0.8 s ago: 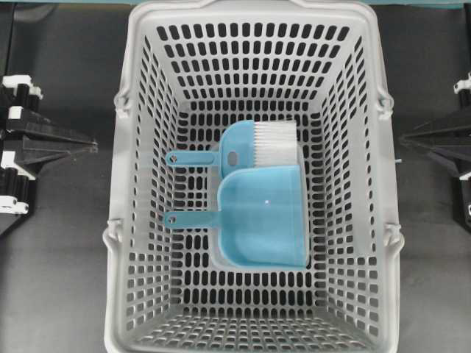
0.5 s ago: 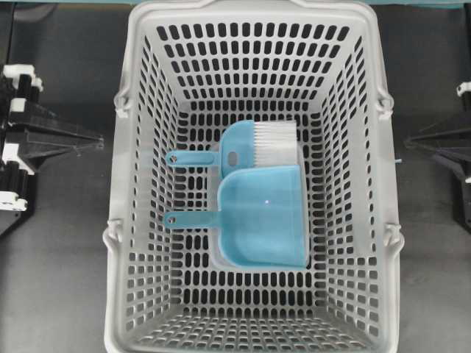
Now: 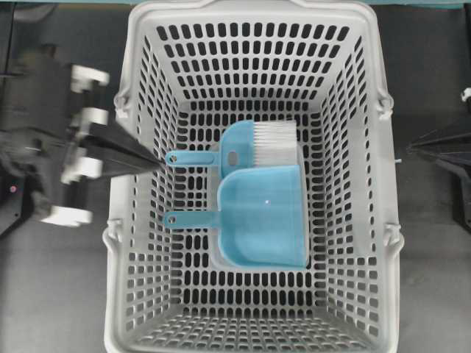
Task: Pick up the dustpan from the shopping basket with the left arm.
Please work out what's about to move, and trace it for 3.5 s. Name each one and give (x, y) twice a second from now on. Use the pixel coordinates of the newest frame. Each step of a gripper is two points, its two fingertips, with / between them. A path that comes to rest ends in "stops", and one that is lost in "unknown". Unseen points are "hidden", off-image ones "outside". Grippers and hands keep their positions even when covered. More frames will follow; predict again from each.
blue plastic dustpan: (250, 217) (250, 217) (250, 217) (250, 217) (252, 214) (254, 196) (254, 174) (254, 173)
robot's left gripper: (161, 164)/(160, 170) (202, 191)/(201, 197) (212, 189)/(204, 245) (206, 198)/(202, 250) (211, 214)/(209, 235) (211, 192)/(209, 216) (201, 168)/(199, 195) (202, 169)/(201, 195)
robot's right gripper: (427, 159)/(426, 148) (441, 159)/(439, 148) (441, 161)/(440, 150) (441, 163)/(440, 152) (441, 164)/(439, 153) stops

